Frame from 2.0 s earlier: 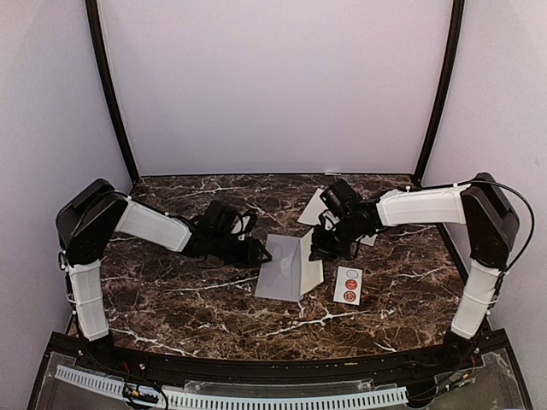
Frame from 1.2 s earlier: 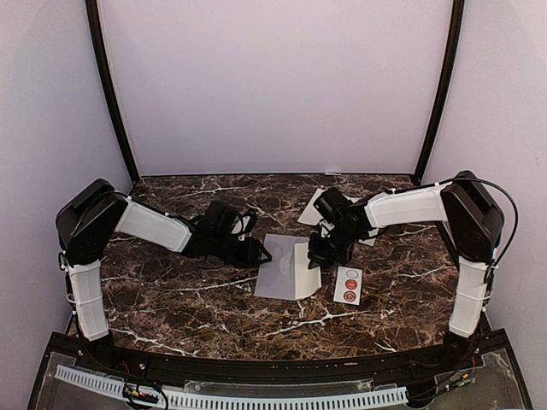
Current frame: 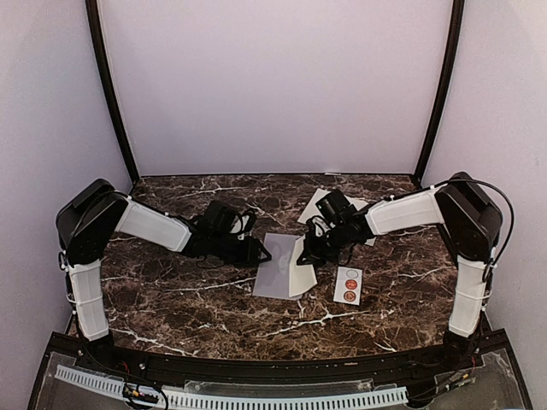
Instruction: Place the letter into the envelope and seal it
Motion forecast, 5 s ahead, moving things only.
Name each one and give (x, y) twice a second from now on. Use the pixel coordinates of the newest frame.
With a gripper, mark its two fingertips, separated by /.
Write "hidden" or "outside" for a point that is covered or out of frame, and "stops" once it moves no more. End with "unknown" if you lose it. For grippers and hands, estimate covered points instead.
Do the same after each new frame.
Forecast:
grey envelope: (283, 266) (282, 266) (282, 266) (279, 258) (277, 248) (274, 225) (270, 218) (265, 210) (262, 206) (262, 203) (261, 198)
narrow folded cream letter: (302, 267) (301, 266) (300, 265) (296, 255) (297, 245) (297, 223) (293, 217) (289, 210) (289, 204) (289, 200) (286, 195)
robot's left gripper: (259, 261)/(270, 259) (260, 261)/(270, 259) (260, 261)/(270, 259) (250, 264)/(263, 261) (238, 252)/(252, 246) (246, 233)/(249, 229) (248, 227)/(248, 227) (244, 216)/(244, 216) (241, 213)/(241, 213) (241, 211)/(241, 211) (240, 207)/(240, 207)
robot's right gripper: (298, 263)/(299, 263) (296, 264)/(296, 264) (295, 262)/(295, 262) (289, 253)/(290, 253) (288, 243)/(288, 244) (287, 222)/(287, 222) (280, 218)/(280, 218) (273, 206)/(273, 206) (278, 204)/(280, 206) (283, 210)/(283, 210) (276, 206)/(276, 207)

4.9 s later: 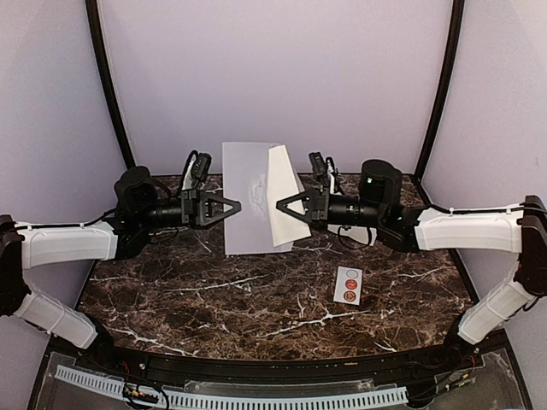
narrow folded cream letter: (286, 196) (286, 194) (287, 191) (286, 188) (282, 185) (276, 182) (275, 184) (275, 188) (266, 197) (261, 200) (263, 201)
robot's right gripper: (277, 206)/(277, 206) (277, 204)/(277, 204) (282, 198)/(282, 198) (285, 194)/(285, 195) (279, 194)/(279, 195) (265, 191)/(265, 192) (268, 190)/(272, 193) (276, 191)/(276, 191) (264, 199)/(265, 199) (256, 203)/(256, 203) (264, 198)/(264, 198)

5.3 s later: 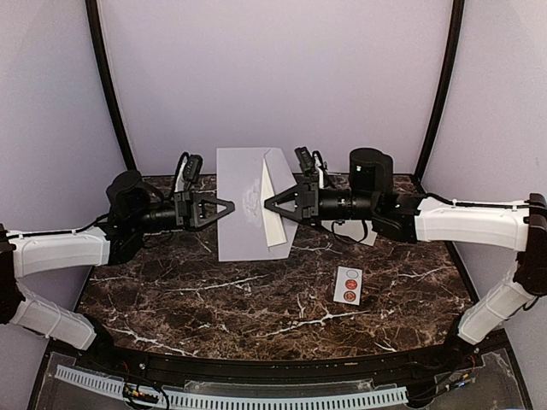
grey envelope: (255, 204) (255, 200) (247, 201) (238, 200) (233, 199) (232, 198) (232, 198) (231, 198) (231, 198) (230, 201) (230, 206)
narrow folded cream letter: (265, 202) (263, 197) (255, 198) (240, 198) (230, 197) (229, 196) (229, 197) (228, 197) (227, 197) (226, 201) (226, 206)
robot's right gripper: (266, 205)/(268, 207) (274, 220)/(275, 220) (262, 223)/(262, 223) (247, 222)/(247, 222) (237, 224)/(238, 224) (241, 221)/(242, 222) (242, 225)/(242, 225) (237, 228)/(237, 228) (255, 211)/(263, 217) (265, 207)/(283, 215) (261, 204)/(263, 205)

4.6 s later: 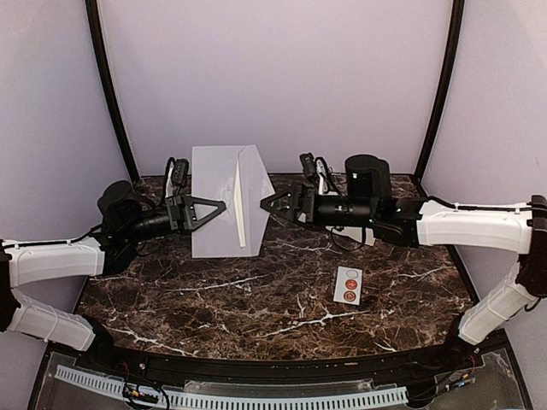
grey envelope: (230, 202) (230, 207) (245, 254) (259, 281) (261, 285) stops
narrow folded cream letter: (226, 202) (226, 207) (243, 255) (257, 282) (259, 286) stops
cream sheet with ornate border: (343, 216) (343, 216) (343, 216) (343, 216) (343, 216) (343, 216) (343, 216) (343, 216) (329, 228) (320, 240) (320, 240)
robot's left gripper: (224, 206)/(224, 206) (224, 213)/(224, 213) (221, 257)/(226, 251) (207, 268)/(220, 260) (189, 236)/(208, 226) (155, 194)/(174, 183) (157, 197)/(176, 189) (159, 203)/(178, 196) (170, 212)/(188, 204) (214, 221)/(231, 215) (267, 222)/(281, 218)
robot's right gripper: (261, 205)/(280, 213) (261, 205)/(262, 205) (268, 247)/(268, 248) (276, 264)/(280, 264) (285, 249)/(317, 251) (324, 224)/(357, 221) (336, 217)/(363, 218) (326, 227)/(351, 229) (303, 244)/(326, 244) (299, 235)/(324, 239) (358, 234)/(376, 242)

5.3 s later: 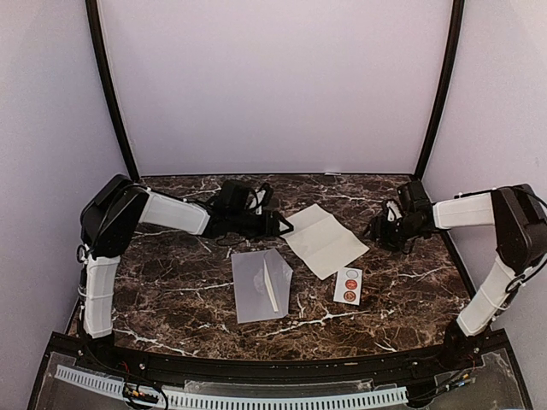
cream sheet with ornate border: (320, 240) (320, 240) (320, 240) (321, 236) (319, 220) (300, 205) (282, 212) (286, 214) (292, 216) (294, 218) (280, 204)
robot's left gripper: (279, 232)/(292, 229) (282, 238)/(295, 235) (282, 238)/(294, 236) (282, 238)/(295, 236) (266, 190)/(286, 190) (261, 207)/(274, 208) (266, 208)/(271, 211) (267, 214)/(271, 217) (269, 217)/(270, 218) (268, 221)/(268, 221) (249, 210)/(249, 210)
robot's right gripper: (361, 237)/(376, 244) (363, 241)/(373, 247) (362, 243)/(368, 247) (362, 245)/(362, 245) (353, 193)/(353, 193) (310, 177)/(310, 177) (296, 179)/(296, 180) (293, 181)/(293, 181) (292, 181)/(292, 181) (293, 181)/(294, 181) (328, 166)/(344, 170)

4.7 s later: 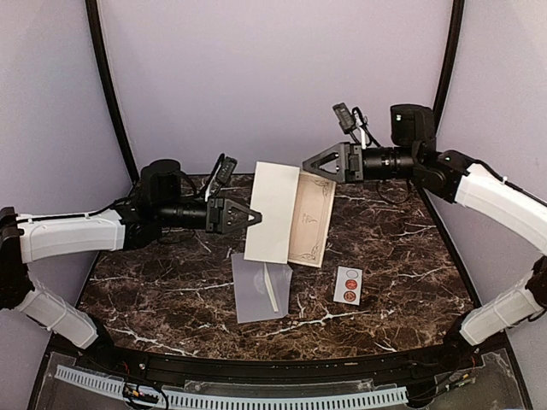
cream sheet with ornate border: (289, 215) (274, 196) (274, 197) (269, 196) (266, 197) (264, 198) (262, 198) (256, 197) (245, 197) (244, 197) (248, 197)
robot's left gripper: (261, 219)/(261, 219) (246, 203)/(246, 203) (246, 203)/(246, 202) (246, 205)/(250, 203) (246, 204)/(249, 203) (247, 200)/(247, 200) (241, 194)/(241, 194) (239, 194)/(239, 194) (239, 194)/(239, 194) (241, 198)/(241, 198) (237, 196)/(236, 197)
robot's right gripper: (304, 166)/(313, 168) (317, 187)/(335, 192) (299, 200)/(299, 200) (293, 199)/(294, 199) (291, 202)/(291, 202) (289, 206)/(291, 206) (319, 171)/(336, 178) (283, 208)/(302, 211) (268, 200)/(274, 198) (255, 196)/(257, 196) (261, 190)/(261, 190)

